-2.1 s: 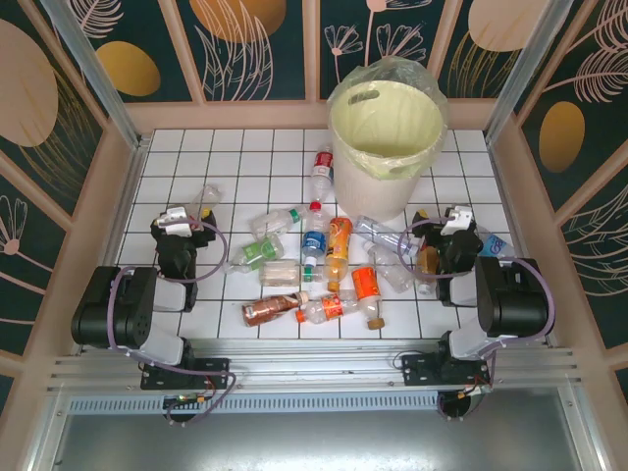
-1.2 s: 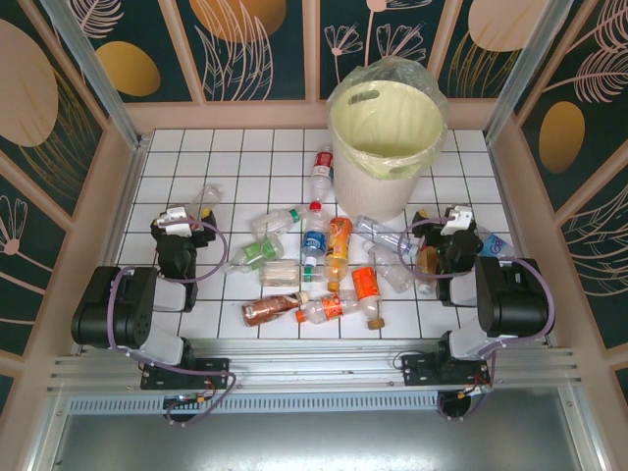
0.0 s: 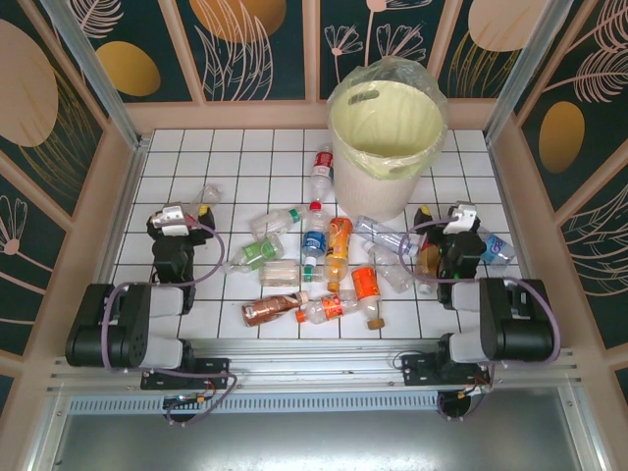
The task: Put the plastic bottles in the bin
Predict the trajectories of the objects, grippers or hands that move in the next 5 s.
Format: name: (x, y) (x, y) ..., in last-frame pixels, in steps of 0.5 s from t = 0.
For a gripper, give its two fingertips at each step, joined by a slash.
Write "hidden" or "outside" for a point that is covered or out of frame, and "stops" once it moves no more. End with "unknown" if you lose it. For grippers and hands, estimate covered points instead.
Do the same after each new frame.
robot's left gripper: (165, 211)/(200, 206) (165, 203)/(199, 194) (230, 202)/(253, 196) (251, 200)/(269, 202) (252, 204)/(267, 210) stops
robot's right gripper: (426, 206)/(460, 210) (417, 206)/(452, 214) (384, 234)/(417, 243) (360, 263)/(391, 265) (357, 274)/(386, 274) (353, 282)/(381, 280) (352, 278)/(378, 276) stops

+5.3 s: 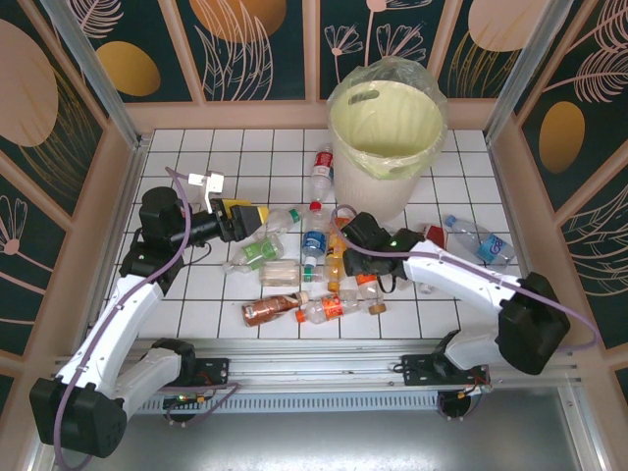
orange-label bottle with brown cap: (368, 279) (365, 216) (361, 150) (381, 92) (389, 107) (382, 127) (374, 137) hidden hidden hidden hidden
robot's left gripper: (251, 204)/(267, 209) (252, 205)/(267, 211) (247, 201)/(260, 215) (238, 185)/(252, 206) (246, 176)/(260, 195) (247, 179)/(261, 198) (247, 180)/(262, 199) (248, 181)/(262, 199) (248, 182)/(263, 200) (251, 185)/(264, 204) (254, 193)/(267, 208)
robot's right gripper: (353, 263)/(374, 259) (340, 205)/(362, 200) (345, 127)/(367, 123) (369, 66)/(394, 64) (381, 84)/(401, 84) (369, 116)/(387, 117) (363, 131)/(380, 133) (358, 133)/(380, 136) (361, 123)/(385, 127) (376, 113)/(403, 114) (350, 180)/(375, 176)

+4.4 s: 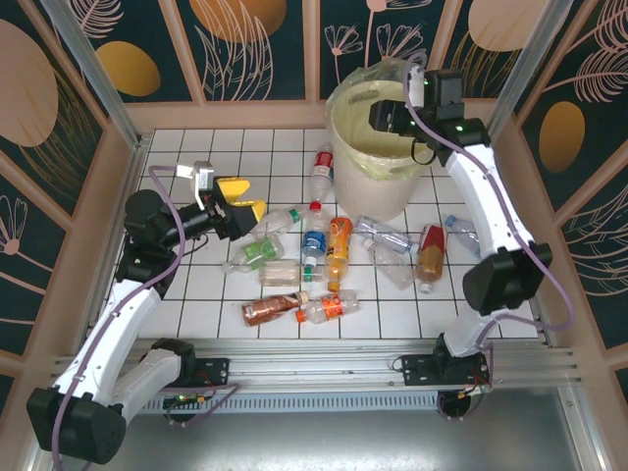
clear bottle with orange cap and label: (329, 308) (329, 308) (329, 308) (329, 308) (329, 308) (329, 305) (330, 301) (332, 296) (342, 290) (359, 288) (362, 280)
robot's left gripper: (249, 184)/(263, 202) (254, 192)/(267, 207) (253, 199)/(266, 213) stops
robot's right gripper: (374, 114)/(400, 116) (354, 156)/(379, 153) (348, 252)/(373, 251) (343, 288)/(370, 294) (325, 307)/(353, 318) (324, 302)/(347, 315) (329, 291)/(347, 304) (329, 284)/(349, 298) (337, 276)/(359, 291) (358, 275)/(378, 284) (354, 267)/(372, 270)

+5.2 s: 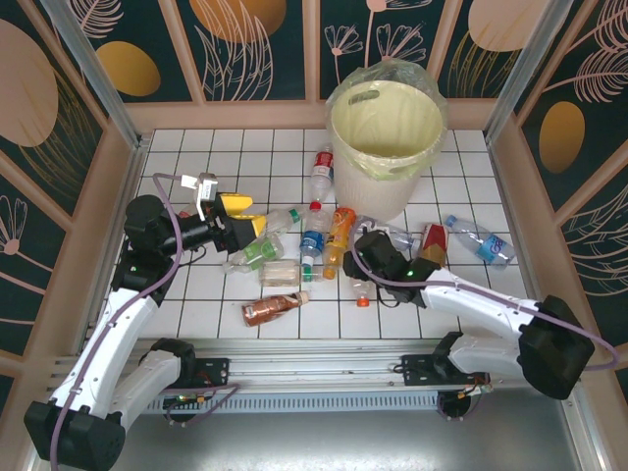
clear bottle with orange cap and label: (361, 272) (349, 226) (362, 158) (373, 147) (384, 135) (394, 124) (387, 135) hidden hidden hidden hidden
robot's right gripper: (351, 258)/(369, 259) (335, 211)/(354, 207) (349, 142)/(370, 138) (377, 85)/(400, 84) (381, 88)/(402, 87) (384, 110)/(404, 110) (377, 134)/(397, 134) (374, 135)/(399, 135) (373, 122)/(401, 122) (372, 122)/(404, 117) (359, 214)/(389, 206)

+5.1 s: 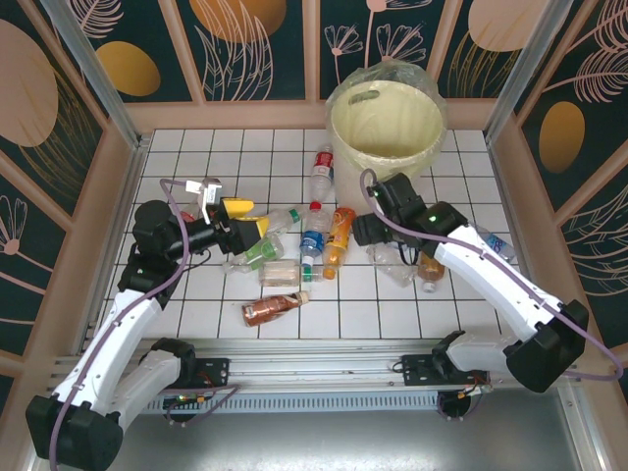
clear bottle with white cap: (391, 264) (391, 264) (391, 264) (386, 266) (369, 255) (345, 211) (363, 135) (391, 99) (400, 122) (394, 136) hidden
robot's right gripper: (361, 228)/(391, 220) (366, 256)/(395, 249) (368, 262)/(395, 254) (370, 267)/(394, 258) (362, 263)/(379, 255) (328, 213)/(345, 204) (345, 135)/(364, 128) (377, 93)/(400, 92) (391, 126)/(411, 126) (385, 143)/(406, 143) (381, 139)/(409, 139)

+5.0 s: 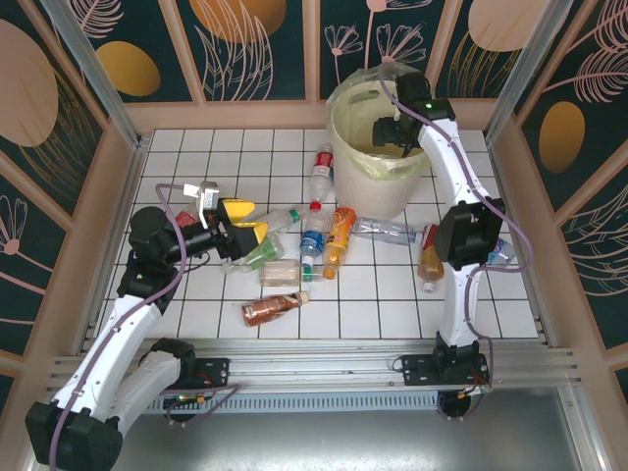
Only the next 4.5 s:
bottle with red and gold label: (432, 256) (432, 256) (432, 256) (432, 256) (432, 256) (432, 256) (432, 253) (433, 246) (452, 191) (453, 139)
robot's left gripper: (254, 206)/(266, 224) (254, 207)/(266, 225) (254, 206)/(266, 225) (255, 205)/(267, 222) (290, 199)/(301, 216) (346, 197)/(358, 219) (347, 206)/(359, 229) (347, 206)/(359, 230) (329, 193)/(346, 221) (316, 186)/(339, 212)
robot's right gripper: (381, 139)/(409, 139) (376, 119)/(406, 119) (349, 139)/(381, 132) (362, 196)/(392, 196) (410, 229)/(441, 242) (421, 243)/(451, 258) (418, 248)/(444, 259) (421, 244)/(443, 254) (442, 183)/(465, 195) (417, 114)/(444, 118)

